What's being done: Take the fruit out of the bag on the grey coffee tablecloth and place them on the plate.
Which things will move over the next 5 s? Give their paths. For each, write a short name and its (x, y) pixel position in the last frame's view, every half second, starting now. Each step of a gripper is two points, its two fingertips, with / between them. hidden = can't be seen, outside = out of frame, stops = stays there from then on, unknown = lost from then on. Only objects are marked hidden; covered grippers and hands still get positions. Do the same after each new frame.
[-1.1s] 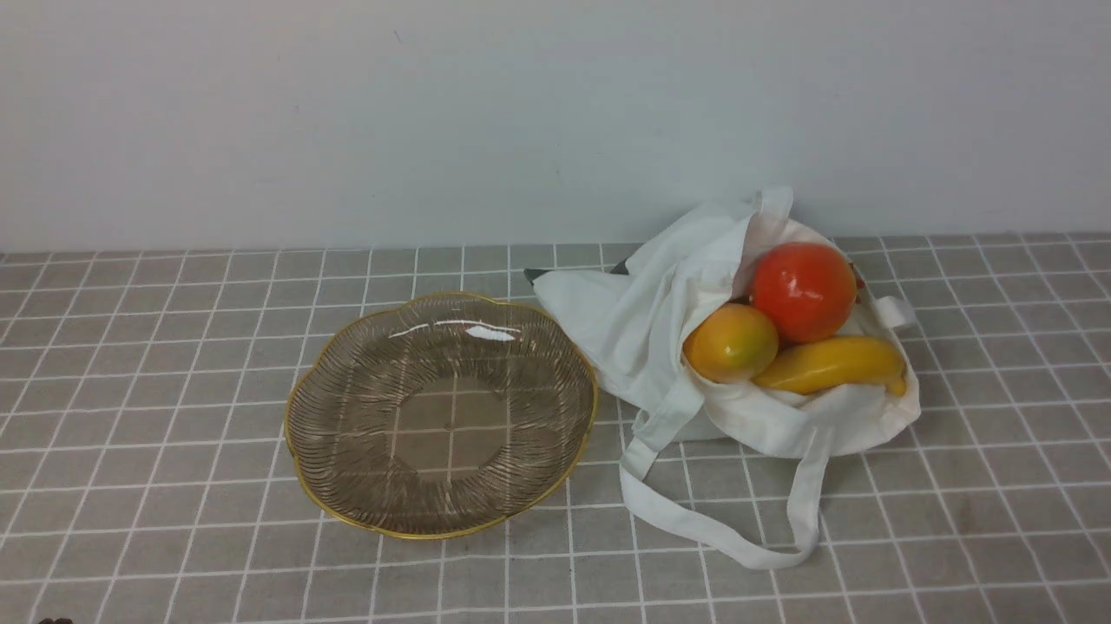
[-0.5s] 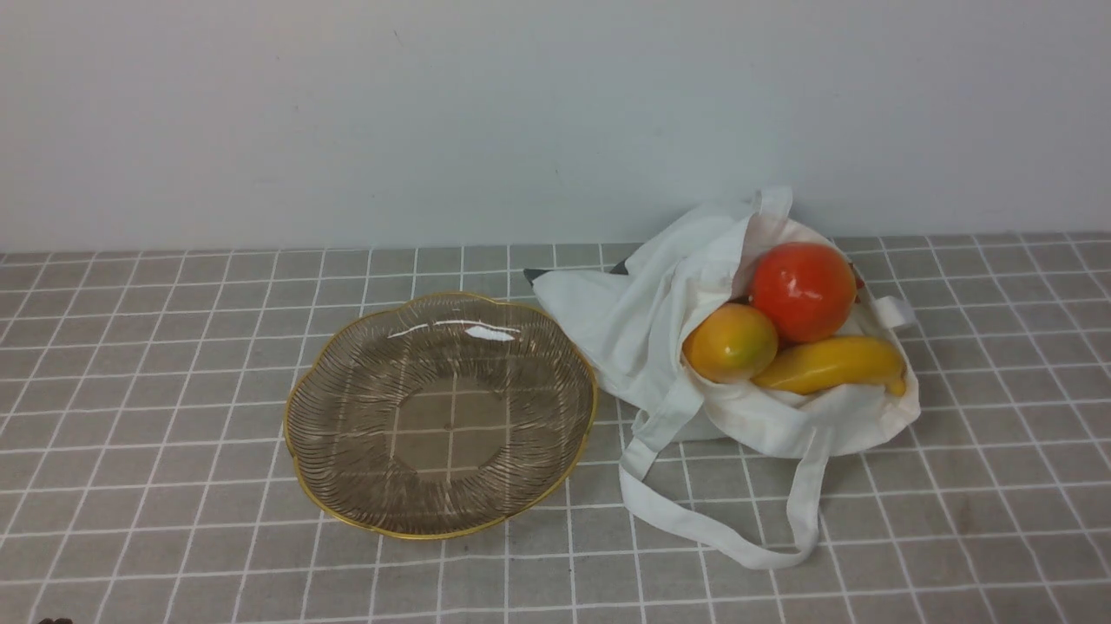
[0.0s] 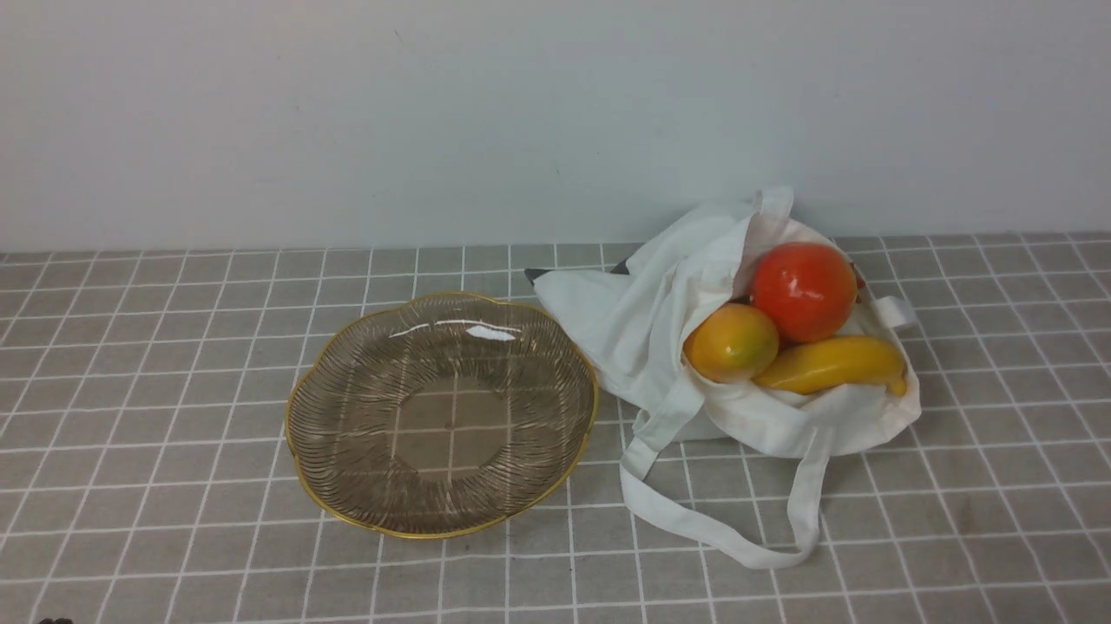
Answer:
red pomegranate: (804, 291) (804, 291) (804, 291) (804, 291) (804, 291) (804, 291) (800, 291) (810, 298) (754, 251) (656, 313) (544, 416)
robot's right gripper: outside outside outside outside (941, 192)/(949, 192) (798, 247)/(871, 231) (768, 284)/(852, 267) (779, 291)/(855, 273) (800, 213)/(888, 201) (482, 390)/(549, 343) (456, 445)/(524, 396)

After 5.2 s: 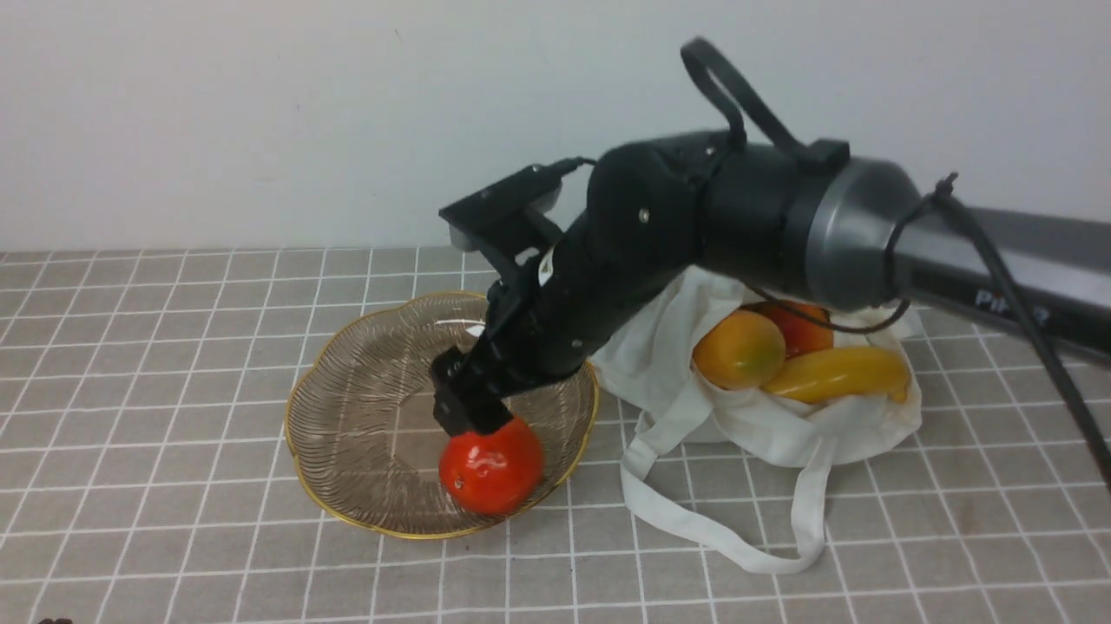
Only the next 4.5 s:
red pomegranate: (491, 465) (475, 440) (460, 411) (449, 412) stops
robot's right gripper: (448, 425)/(519, 369) (656, 108)/(676, 96) (1044, 207)/(1045, 207) (1048, 338)/(1048, 338) outside outside outside stops

